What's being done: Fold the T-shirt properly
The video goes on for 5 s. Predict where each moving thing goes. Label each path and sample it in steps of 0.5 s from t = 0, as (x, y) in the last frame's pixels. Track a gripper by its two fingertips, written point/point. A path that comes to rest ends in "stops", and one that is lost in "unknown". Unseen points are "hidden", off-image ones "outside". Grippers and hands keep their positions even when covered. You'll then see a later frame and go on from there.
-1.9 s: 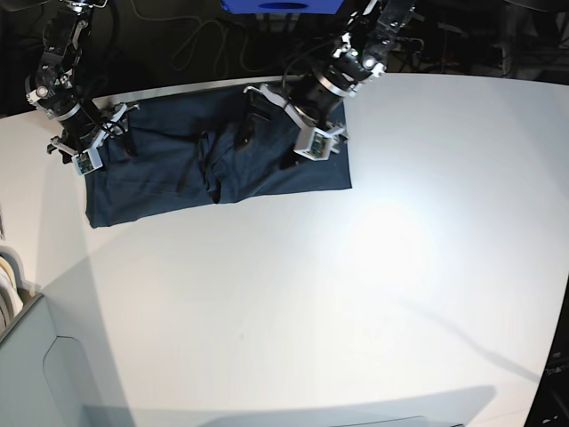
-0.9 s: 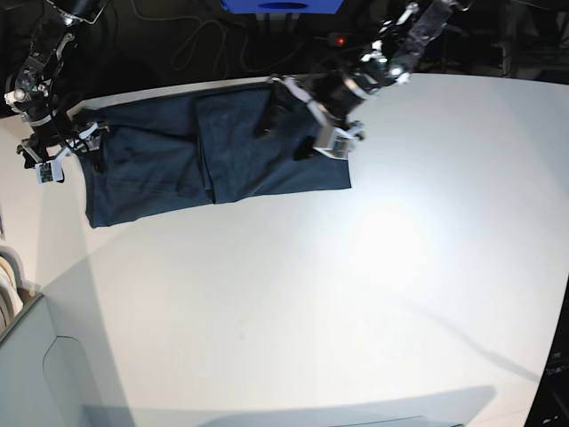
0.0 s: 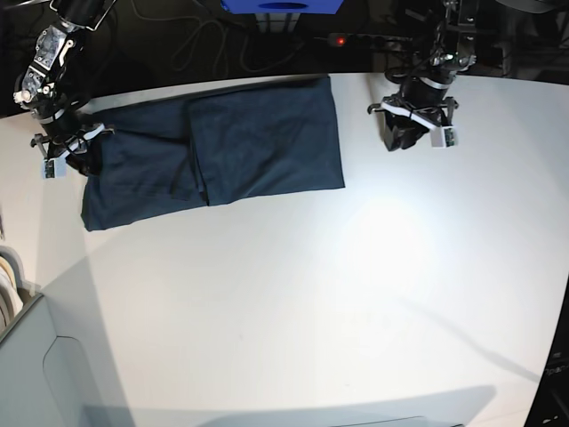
dark blue T-shirt: (213, 152) (217, 151) (238, 147) (269, 142) (271, 142) (273, 142) stops
robot's left gripper: (414, 155)/(403, 157) (400, 164)/(389, 166) (378, 166)/(367, 168) (378, 169)/(367, 170) (379, 167)/(369, 169) (402, 156)/(392, 158) (460, 147)/(450, 151) (453, 146)/(444, 150) stops
robot's right gripper: (87, 174)/(82, 174) (93, 175)/(90, 175) (176, 185)/(173, 187) (289, 150)/(287, 153) (316, 154)/(314, 157) (309, 145)/(294, 166) (275, 143)/(245, 173) (284, 126)/(257, 156) (286, 125)/(284, 127) (312, 103)/(310, 106) (319, 97)/(316, 103)

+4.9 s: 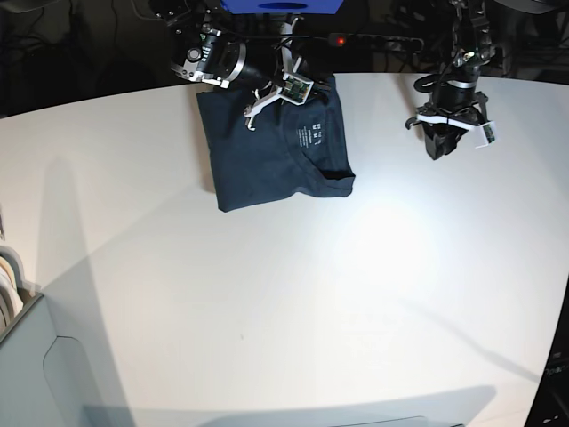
dark blue T-shirt: (276, 143) (276, 142) (276, 141) (276, 141) (276, 142) (273, 143) (272, 144) (271, 144) (274, 149) (258, 185) (212, 168)
robot's left gripper: (454, 147)/(445, 151) (455, 151)/(445, 155) (413, 157)/(388, 162) (366, 127)/(339, 130) (354, 130)/(338, 132) (342, 135)/(338, 135) (342, 132)/(339, 133) (343, 133)/(339, 133) (349, 148)/(345, 149) (305, 241)/(302, 239) (213, 230)/(213, 225)
robot's right gripper: (318, 98)/(317, 100) (327, 88)/(313, 118) (247, 171)/(221, 198) (231, 176)/(204, 200) (230, 171)/(204, 195) (223, 178)/(202, 196) (224, 199)/(223, 200) (218, 184)/(217, 185) (191, 174)/(190, 174) (125, 192)/(124, 192) (123, 176)/(121, 176)

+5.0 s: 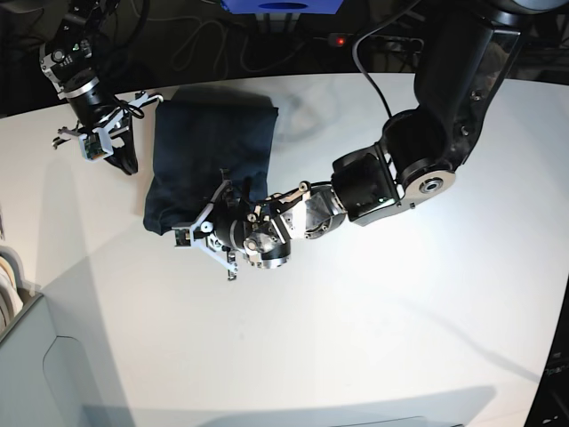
dark blue T-shirt: (212, 168) (218, 174) (220, 176) (221, 177) (221, 177) (222, 177) (223, 173) stops
robot's left gripper: (213, 230)/(213, 225) (232, 251)/(230, 241) (240, 254)/(236, 238) (227, 274)/(225, 238) (406, 334)/(378, 312) (510, 206)/(480, 201) (519, 185)/(490, 180) (514, 171)/(485, 166) (485, 101)/(484, 101) (445, 27)/(445, 27) outside
robot's right gripper: (123, 176)/(121, 176) (124, 171)/(123, 171) (129, 165)/(128, 166) (129, 166)/(128, 166) (152, 169)/(150, 169) (168, 164)/(167, 164) (174, 150)/(173, 151) (180, 141)/(179, 141) (142, 123)/(141, 124) (179, 25)/(178, 25) (196, 20)/(195, 20)

